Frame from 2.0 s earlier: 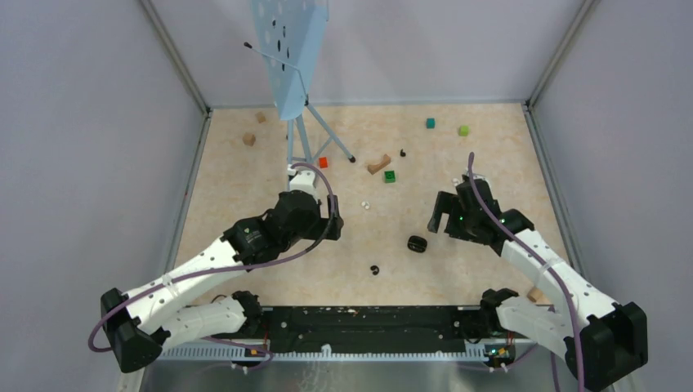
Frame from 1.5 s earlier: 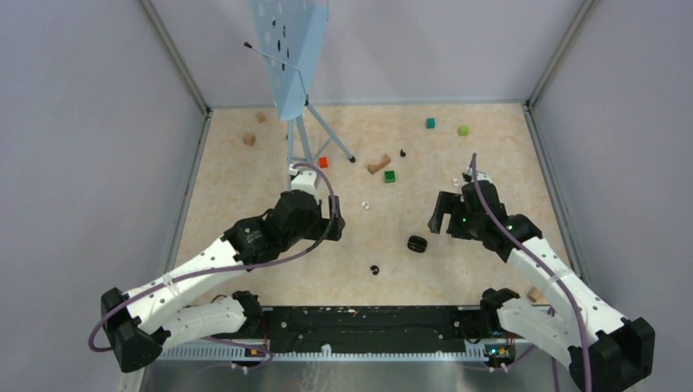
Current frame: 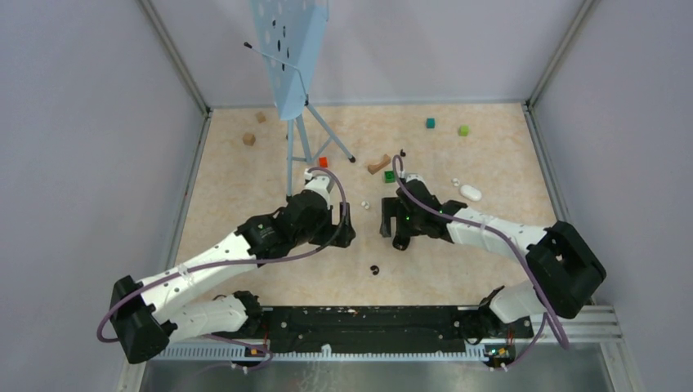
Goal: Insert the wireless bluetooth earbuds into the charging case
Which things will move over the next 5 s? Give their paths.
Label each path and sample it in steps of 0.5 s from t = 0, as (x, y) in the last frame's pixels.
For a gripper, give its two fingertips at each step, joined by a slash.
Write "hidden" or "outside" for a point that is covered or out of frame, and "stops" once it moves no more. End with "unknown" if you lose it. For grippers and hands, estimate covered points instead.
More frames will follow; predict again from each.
black charging case: (401, 241) (401, 241) (400, 241) (397, 242) (392, 244) (383, 245) (381, 246) (381, 246) (379, 241) (380, 232) (381, 226)
robot's left gripper: (325, 229)/(353, 233) (322, 236)/(351, 240) (324, 234)/(353, 238) (323, 234)/(351, 232) (324, 245)/(348, 235) (354, 251)/(369, 236) (370, 246)/(380, 234) (380, 245)/(382, 243) (381, 235)/(383, 234) (379, 228)/(380, 228) (379, 223)/(380, 223)
robot's right gripper: (381, 231)/(407, 229) (392, 234)/(417, 240) (391, 242)/(411, 246) (389, 242)/(403, 242) (386, 245)/(398, 243) (377, 249)/(388, 245) (377, 252)/(387, 247) (376, 251)/(386, 247) (371, 247)/(394, 238) (383, 224)/(397, 226) (389, 221)/(395, 224)

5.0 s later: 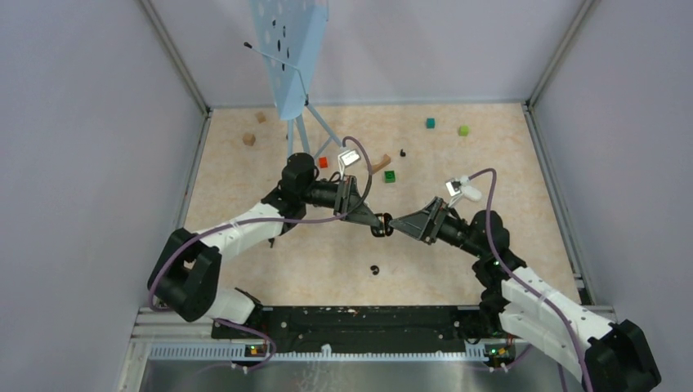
black charging case: (381, 225) (380, 224) (379, 225) (380, 226) (382, 228) (382, 228) (387, 218) (397, 223) stops
robot's left gripper: (379, 222)/(379, 222) (378, 222)/(378, 223) (377, 223)/(377, 224) (378, 224)/(378, 224) (379, 226)/(379, 226) (380, 227)/(379, 227) (362, 213)/(374, 216) (369, 225)/(391, 225) (378, 224)/(399, 222) (387, 225)/(402, 224) (396, 225)/(403, 224)
robot's right gripper: (390, 221)/(396, 224) (393, 225)/(395, 226) (389, 224)/(391, 225) (387, 224)/(388, 224) (386, 225)/(387, 225) (386, 226)/(386, 226) (395, 215)/(395, 215) (408, 220)/(409, 220) stops

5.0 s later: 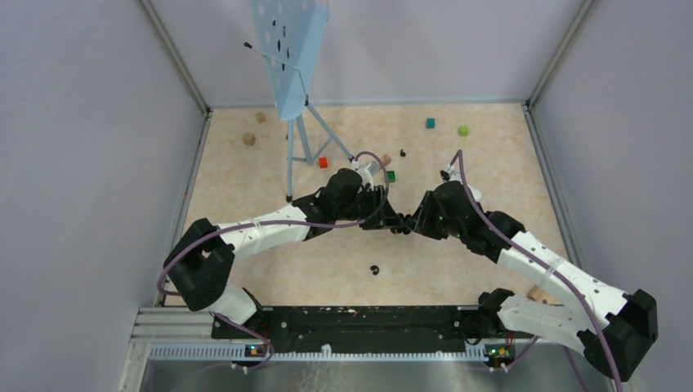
black charging case: (401, 224) (397, 213) (395, 207) (393, 206) (391, 208) (391, 208) (390, 210) (391, 213) (394, 221) (397, 227) (398, 230)
robot's left gripper: (396, 225)/(403, 224) (393, 213)/(399, 212) (393, 205)/(396, 204) (393, 207)/(395, 206) (392, 210)/(394, 208) (391, 210)/(393, 208) (391, 212)/(393, 210) (391, 211)/(392, 210) (383, 217)/(390, 214) (342, 214)/(361, 214) (266, 232)/(293, 226)
robot's right gripper: (406, 223)/(414, 225) (406, 202)/(417, 206) (401, 206)/(406, 208) (399, 202)/(401, 205) (397, 203)/(398, 206) (396, 204)/(397, 206) (394, 206)/(395, 208) (394, 206)/(394, 207) (396, 212)/(397, 213) (400, 222)/(402, 224) (399, 229)/(401, 229)

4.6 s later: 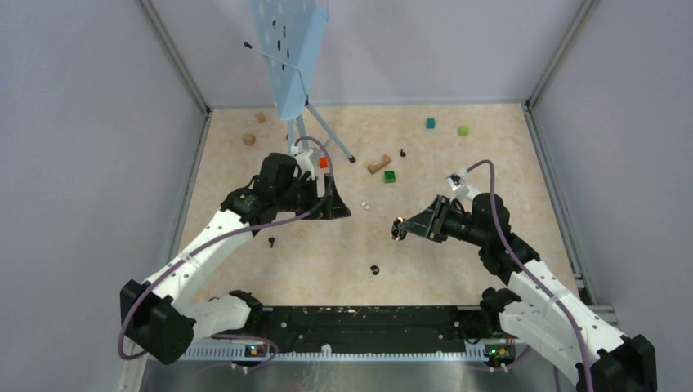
black earbud: (271, 241) (271, 241) (270, 242) (270, 242) (280, 243) (309, 243) (321, 244) (326, 247) (329, 249) (333, 252) (336, 254)
robot's left gripper: (327, 213)/(349, 213) (263, 235)/(286, 229) (264, 237)/(274, 235) (269, 240)/(275, 239) (272, 240)/(275, 239) (308, 237)/(311, 236) (324, 238)/(337, 235) (317, 228)/(336, 231) (326, 232)/(343, 245) (332, 238)/(345, 250) (329, 247)/(342, 257)

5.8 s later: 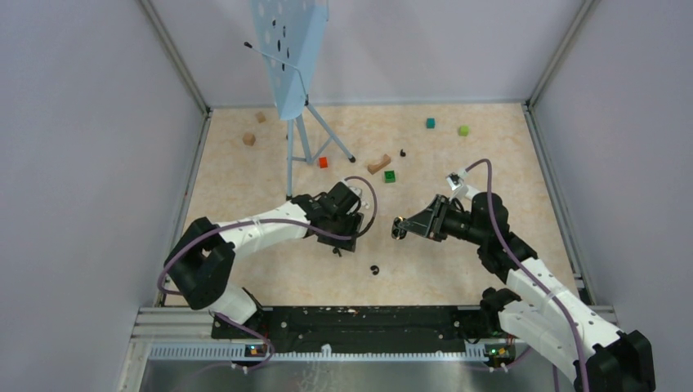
robot's left gripper: (337, 245)/(353, 250) (323, 250)/(338, 249) (332, 252)/(340, 250) (332, 253)/(334, 252) (338, 238)/(338, 238) (344, 221)/(344, 221) (344, 224)/(344, 224) (336, 250)/(341, 251) stops

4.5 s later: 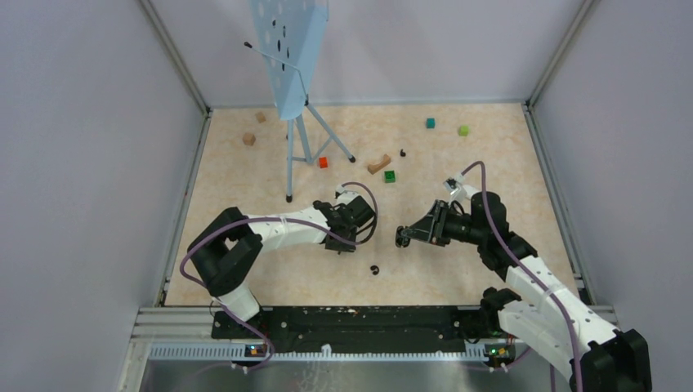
black charging case: (402, 237) (402, 237) (398, 237) (387, 233) (379, 230) (375, 232) stops
robot's left gripper: (337, 246)/(346, 247) (339, 246)/(343, 247) (344, 217)/(348, 218) (353, 202)/(357, 203) (364, 207)/(367, 209) (371, 210)/(373, 213) (370, 216)/(373, 218) (372, 216)/(374, 219) (371, 217)/(373, 220) (372, 219)/(375, 222) (370, 220)/(376, 225)
robot's right gripper: (403, 232)/(406, 233) (403, 232)/(406, 233) (399, 232)/(402, 233) (388, 227)/(389, 228) (381, 224)/(382, 225) (375, 226)/(376, 228) stops

